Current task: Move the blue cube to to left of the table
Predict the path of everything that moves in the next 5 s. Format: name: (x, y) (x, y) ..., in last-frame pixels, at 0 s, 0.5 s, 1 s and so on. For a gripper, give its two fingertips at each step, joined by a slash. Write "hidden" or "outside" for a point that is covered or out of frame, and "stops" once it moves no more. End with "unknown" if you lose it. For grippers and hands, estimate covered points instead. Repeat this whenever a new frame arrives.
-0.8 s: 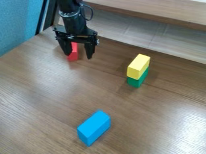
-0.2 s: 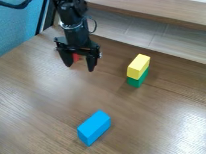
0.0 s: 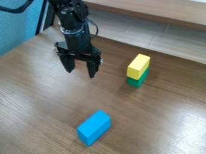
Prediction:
blue block: (94, 128) (94, 128) (94, 128) (94, 128) (94, 128) (90, 119) (73, 94) (60, 84) (51, 85) stops
black robot gripper: (70, 72)/(92, 78) (74, 89)/(95, 97) (80, 106)/(102, 119) (80, 120)/(102, 135) (76, 130)/(93, 143) (75, 124)/(90, 134) (60, 100)/(75, 105) (48, 90)/(64, 93) (37, 89)/(56, 92) (37, 79)/(59, 81) (46, 62)/(68, 66)

